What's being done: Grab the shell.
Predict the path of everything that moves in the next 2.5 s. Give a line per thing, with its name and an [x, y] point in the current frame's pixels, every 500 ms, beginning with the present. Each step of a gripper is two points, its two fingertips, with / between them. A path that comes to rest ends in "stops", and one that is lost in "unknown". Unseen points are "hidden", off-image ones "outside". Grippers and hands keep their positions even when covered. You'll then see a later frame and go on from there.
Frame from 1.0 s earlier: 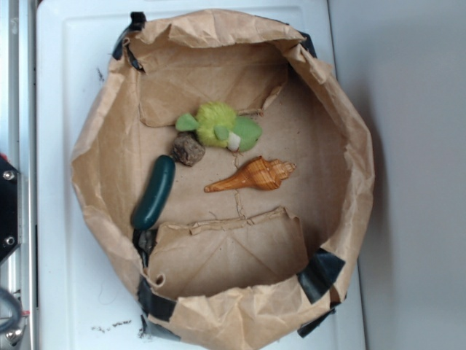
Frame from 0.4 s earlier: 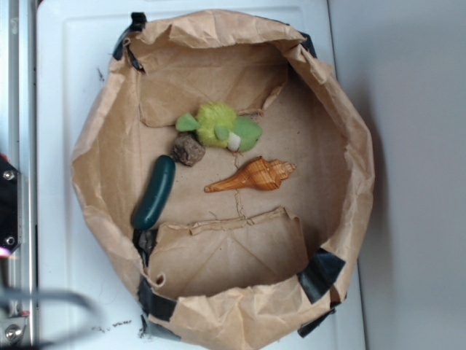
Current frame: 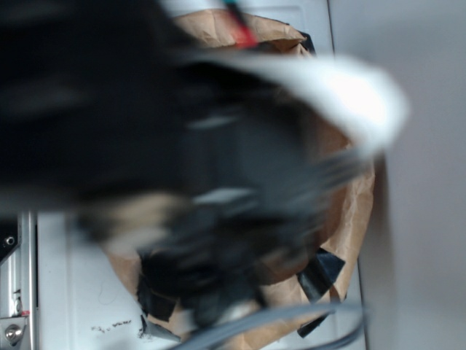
black robot gripper: [222, 252]/[222, 117] [259, 241]/[259, 115] [281, 228]/[282, 124] [275, 219]/[277, 131] [269, 210]/[272, 139] [264, 203]/[268, 146]

